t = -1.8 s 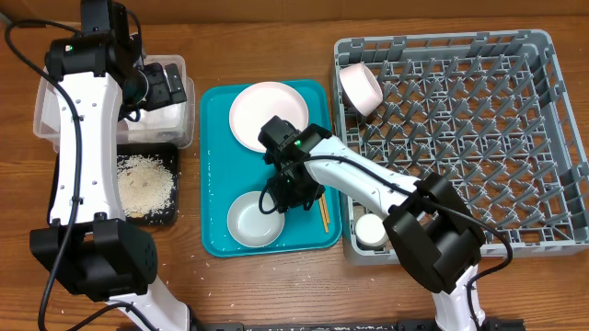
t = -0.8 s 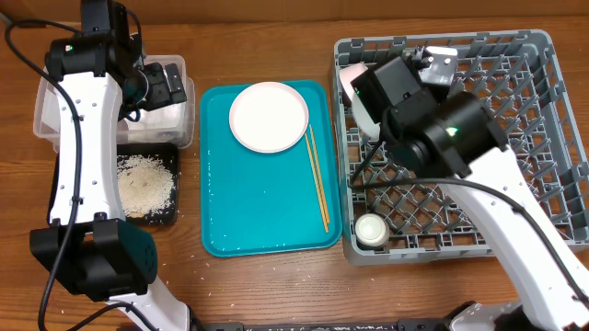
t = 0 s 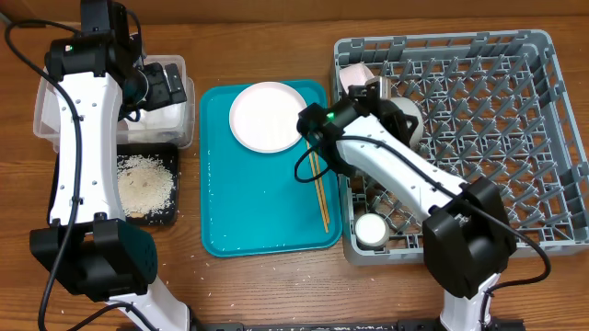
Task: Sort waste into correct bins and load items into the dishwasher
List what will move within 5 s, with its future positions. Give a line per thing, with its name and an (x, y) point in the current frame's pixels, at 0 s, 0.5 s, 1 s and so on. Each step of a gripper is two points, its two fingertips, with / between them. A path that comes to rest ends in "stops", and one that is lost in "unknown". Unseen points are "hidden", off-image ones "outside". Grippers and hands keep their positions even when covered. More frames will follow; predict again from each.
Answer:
white bowl: (402, 122) (383, 136) hidden (365, 166) stops
pink plate: (269, 117) (269, 117) (269, 117) (269, 117) (269, 117) (261, 123) (265, 133) (323, 98) (396, 57) (438, 70) (419, 89)
robot's right gripper: (417, 123)/(417, 123) (386, 146)/(406, 139) (328, 125)/(370, 121) (280, 105)/(305, 104) (295, 127)/(312, 127) (299, 128)/(305, 128) (304, 132)/(304, 132) (366, 69)/(366, 69) (468, 48)/(469, 48) (462, 77)/(462, 77) (425, 95)/(446, 95)

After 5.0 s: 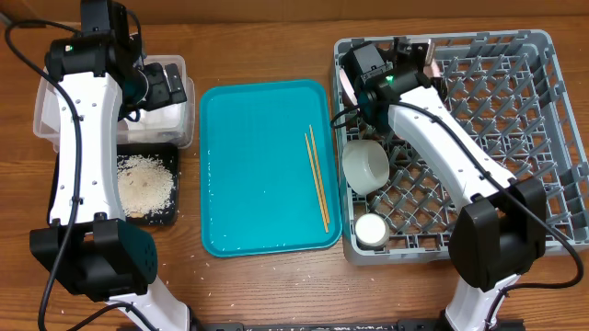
wooden chopstick: (316, 182) (316, 182) (316, 182) (318, 182) (319, 182) (320, 182) (320, 182) (314, 184) (313, 155) (367, 143) (422, 170)
robot's right gripper: (425, 95)/(446, 95) (346, 84)/(381, 79) (287, 160)/(312, 150) (289, 172)/(312, 163) (294, 169)/(314, 161) (299, 159)/(319, 151) (301, 161)/(321, 153) (313, 187)/(317, 186) (310, 158)/(310, 158) (373, 119)/(373, 119) (431, 161)/(432, 161)

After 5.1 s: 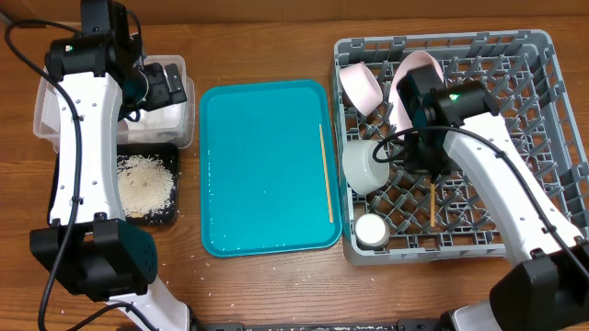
wooden chopstick: (433, 177) (425, 188) (419, 198) (419, 198) (419, 198) (419, 198) (419, 198) (419, 198) hidden (419, 198) (419, 198)
wooden chopstick: (326, 174) (326, 174) (326, 174) (326, 174) (324, 174) (318, 176) (313, 178) (308, 168) (320, 152) (365, 146) (425, 140)
robot's right gripper: (434, 170)/(437, 170) (420, 176)/(440, 176) (368, 133)/(388, 132) (289, 152)/(310, 145) (304, 172)/(325, 163) (307, 172)/(331, 162) (302, 180)/(321, 173) (313, 174)/(313, 173) (315, 134)/(315, 134) (367, 118)/(368, 118) (440, 116)/(440, 116)

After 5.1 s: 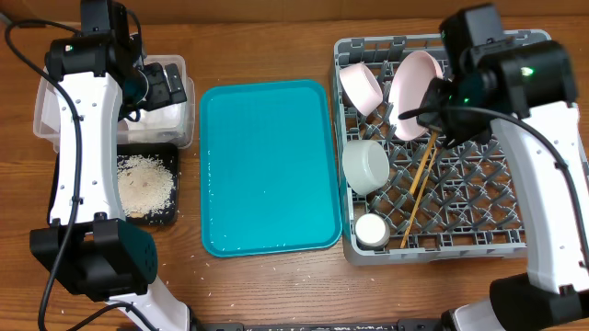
wooden chopstick: (433, 140) (426, 175) (427, 182) stops
robot's right gripper: (440, 125)/(441, 125) (432, 165)/(433, 165) (427, 167)/(443, 172) (417, 136)/(450, 140) (469, 190)/(533, 197) (476, 146)/(535, 164) (438, 177)/(488, 179) (432, 185)/(479, 184) stops

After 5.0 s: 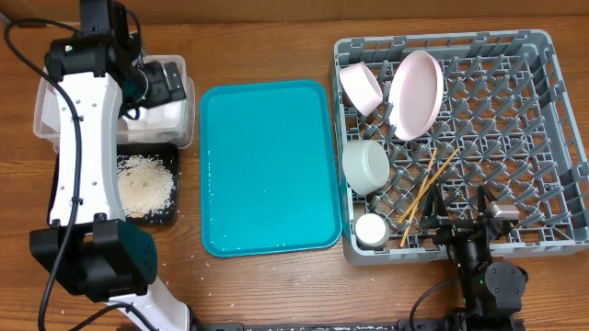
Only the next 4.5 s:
robot's left gripper: (132, 106)/(178, 90) (127, 97)/(182, 95) (155, 177)/(204, 177) (158, 198)/(207, 196) stops

